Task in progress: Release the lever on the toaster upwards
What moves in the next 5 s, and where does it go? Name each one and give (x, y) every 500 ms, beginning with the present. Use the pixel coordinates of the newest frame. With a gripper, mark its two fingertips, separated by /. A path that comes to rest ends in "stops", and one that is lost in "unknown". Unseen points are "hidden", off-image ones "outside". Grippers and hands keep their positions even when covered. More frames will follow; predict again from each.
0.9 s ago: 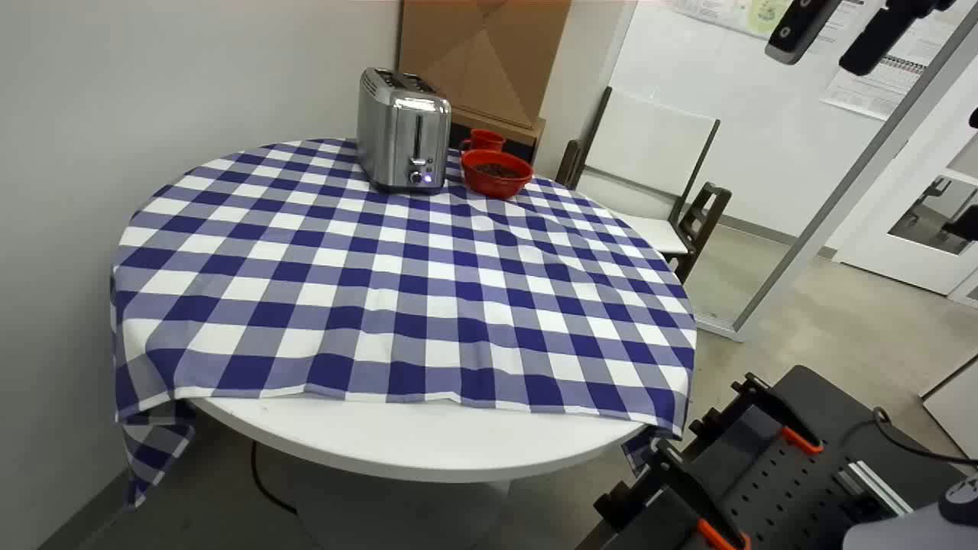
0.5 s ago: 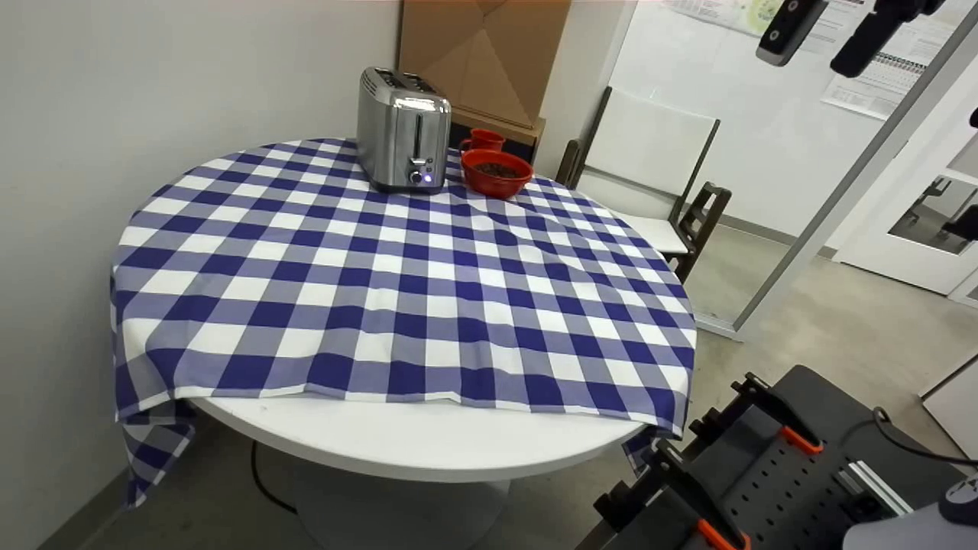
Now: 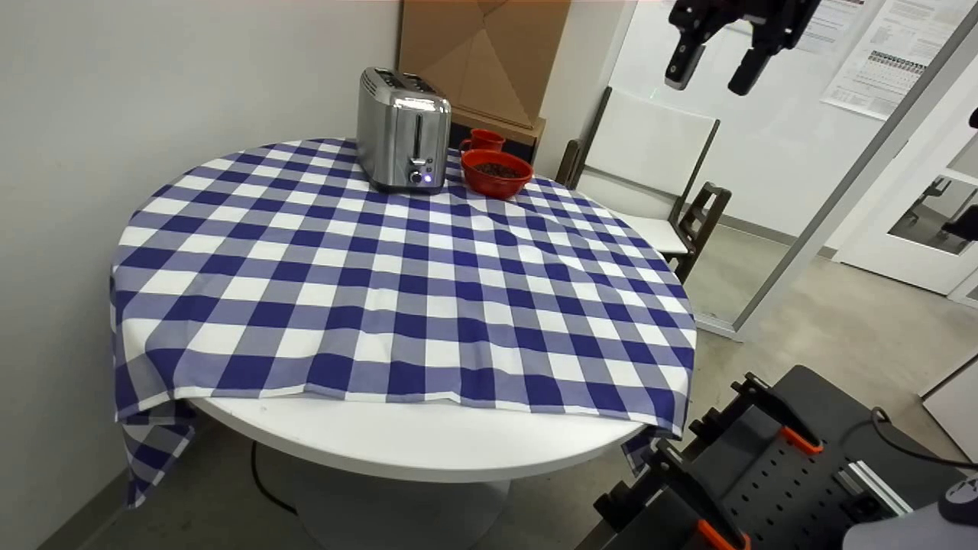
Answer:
gripper: (734, 90)/(675, 86) (641, 98)/(590, 108) (575, 117)/(528, 131) (526, 122)/(479, 134) (492, 135)/(448, 148) (482, 151)/(440, 166) (484, 157)/(444, 173) (473, 154)/(434, 170) (477, 164)/(439, 181) stops

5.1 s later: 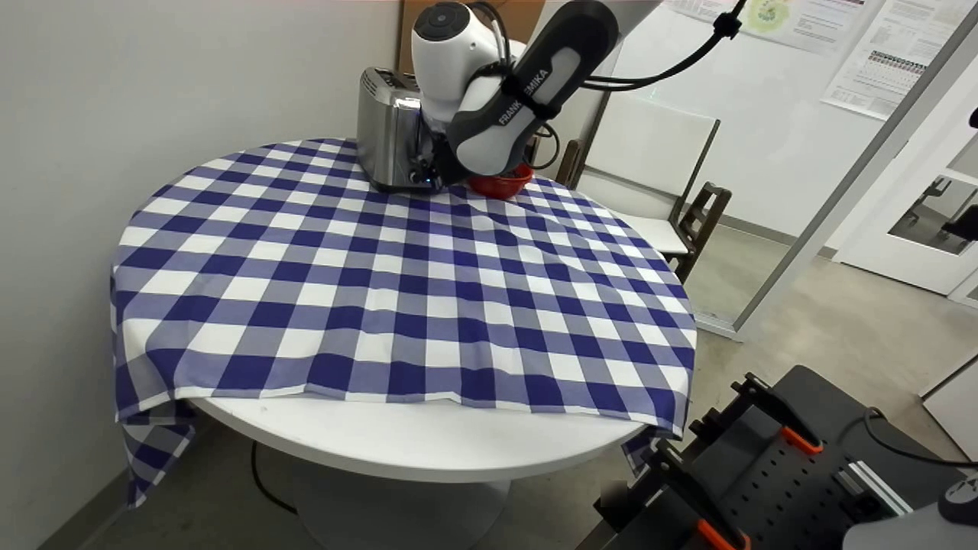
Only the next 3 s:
toaster lever: (419, 162) (419, 161) (417, 159) (417, 154) (418, 136) (419, 126) (419, 125)
gripper: (475, 168)/(437, 184) (470, 170)/(431, 184) (468, 167)/(430, 183) (466, 161)/(428, 176) (460, 161)/(419, 174) (482, 134)/(434, 141) (532, 133)/(480, 137)

